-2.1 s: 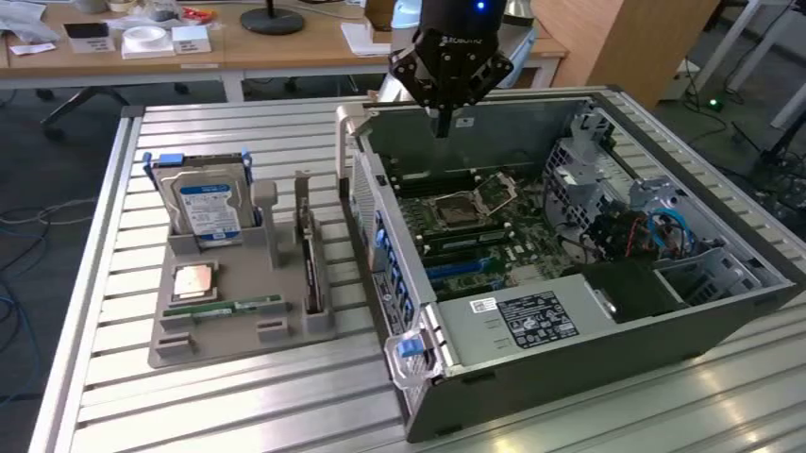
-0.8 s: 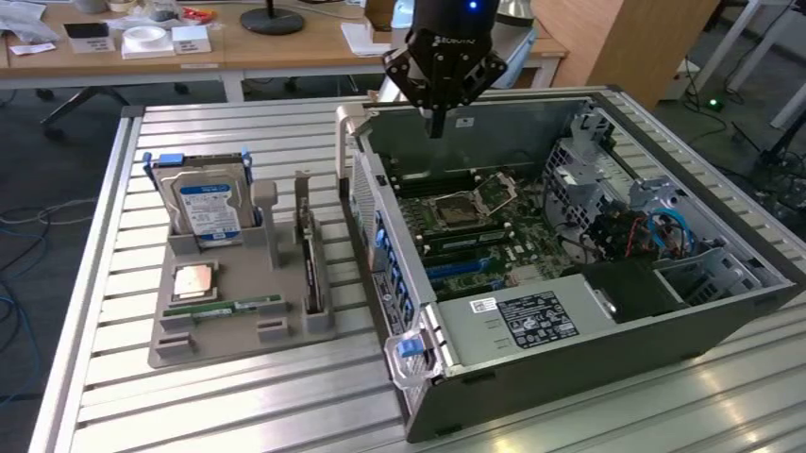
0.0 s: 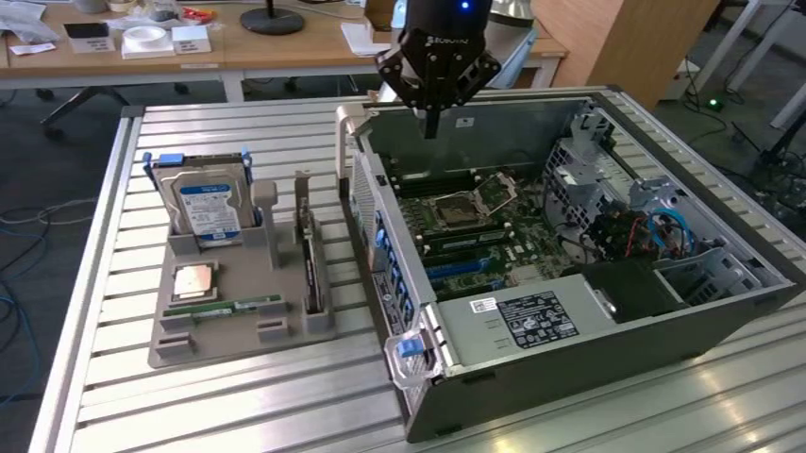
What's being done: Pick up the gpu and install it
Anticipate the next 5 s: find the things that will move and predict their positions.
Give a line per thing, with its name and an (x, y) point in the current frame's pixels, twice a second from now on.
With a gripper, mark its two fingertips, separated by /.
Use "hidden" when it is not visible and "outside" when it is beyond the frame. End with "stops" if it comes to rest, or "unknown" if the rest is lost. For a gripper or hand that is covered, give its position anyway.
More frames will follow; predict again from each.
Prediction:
gripper: (426, 133)/(425, 133) (423, 134)/(423, 134) (422, 134)/(421, 134) (419, 134)/(419, 134) (417, 134)/(416, 134) (413, 135)/(413, 135) (409, 135)/(408, 135) (405, 135)/(404, 135) (401, 136)/(401, 136) (398, 136)/(397, 136) (394, 136)/(393, 136)

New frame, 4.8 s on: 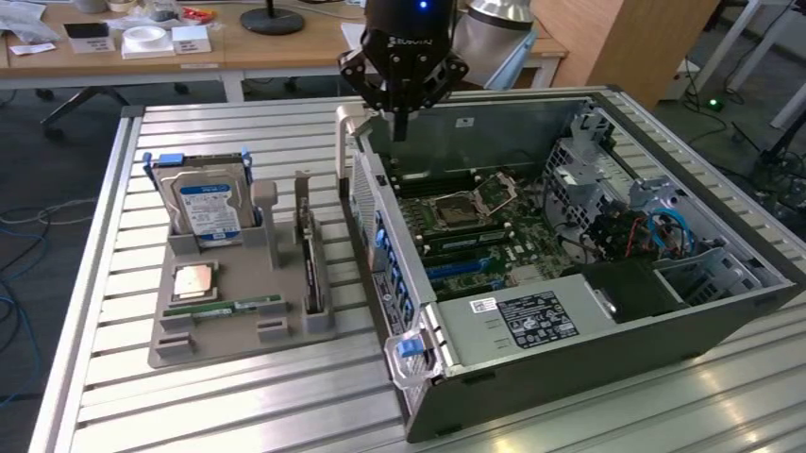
gripper: (395, 136)/(395, 136) (392, 137)/(391, 137) (389, 137)/(389, 137) (386, 137)/(385, 137) (381, 138)/(381, 138) (377, 138)/(376, 138) (373, 138)/(372, 138) (368, 139)/(367, 139) (362, 139)/(362, 139) (356, 140)/(356, 140) (350, 140)/(350, 140)

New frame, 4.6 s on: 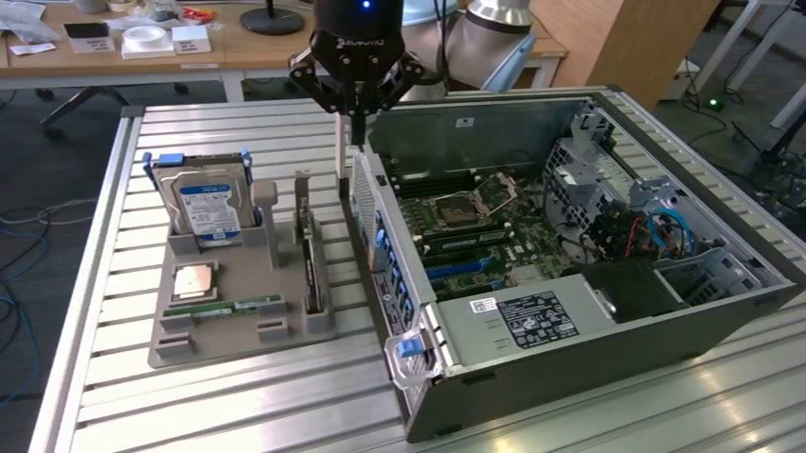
gripper: (355, 140)/(355, 140) (350, 141)/(349, 141) (350, 141)/(349, 141) (348, 141)/(348, 141) (347, 141)/(346, 141) (345, 141)/(344, 141) (343, 141)/(342, 141) (337, 142)/(337, 142) (329, 142)/(329, 142) (322, 143)/(321, 143) (315, 144)/(315, 144)

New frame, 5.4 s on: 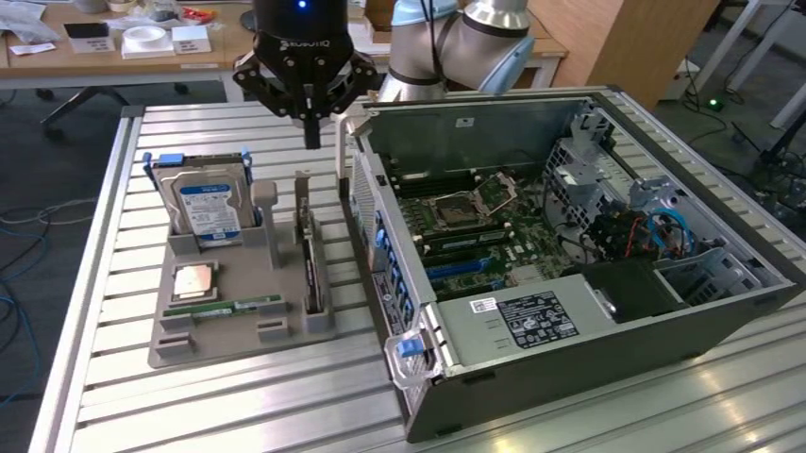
gripper: (311, 144)/(311, 144) (304, 145)/(304, 145) (299, 146)/(298, 146) (295, 146)/(294, 146) (295, 146)/(294, 146) (295, 150)/(295, 150) (296, 156)/(295, 156) (297, 163)/(296, 163) (298, 171)/(297, 171) stops

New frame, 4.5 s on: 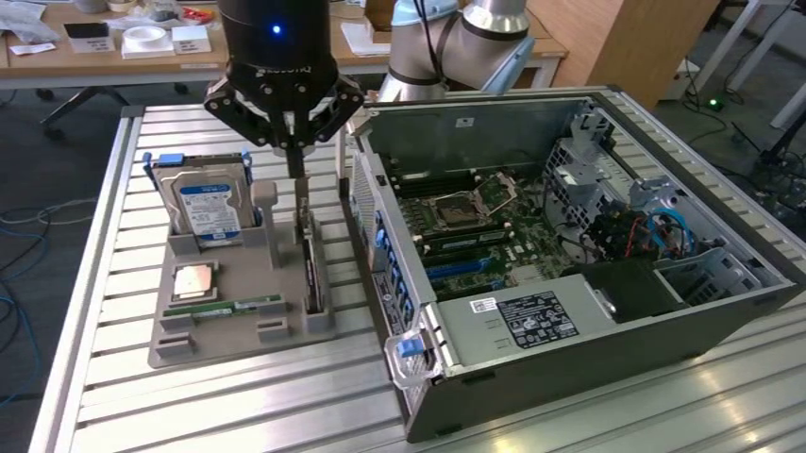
gripper: (296, 173)/(295, 173) (292, 174)/(291, 174) (292, 174)/(291, 174) (292, 174)/(291, 174) (292, 174)/(291, 174) (299, 173)/(284, 174) (308, 172)/(275, 174) (308, 173)/(275, 175) (309, 179)/(276, 181) (309, 186)/(277, 188) (310, 192)/(277, 195)

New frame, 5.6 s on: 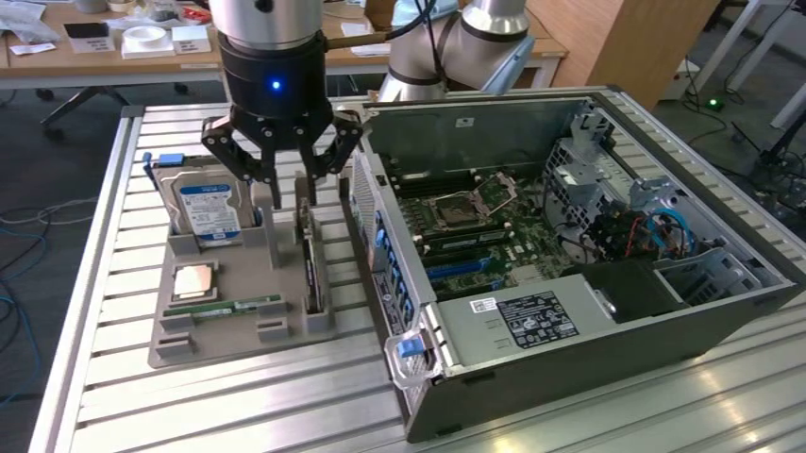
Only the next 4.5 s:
gripper: (310, 200)/(279, 203) (311, 206)/(279, 209) (311, 212)/(280, 214) (311, 217)/(281, 220) (312, 223)/(282, 226) (312, 227)/(282, 230) stops

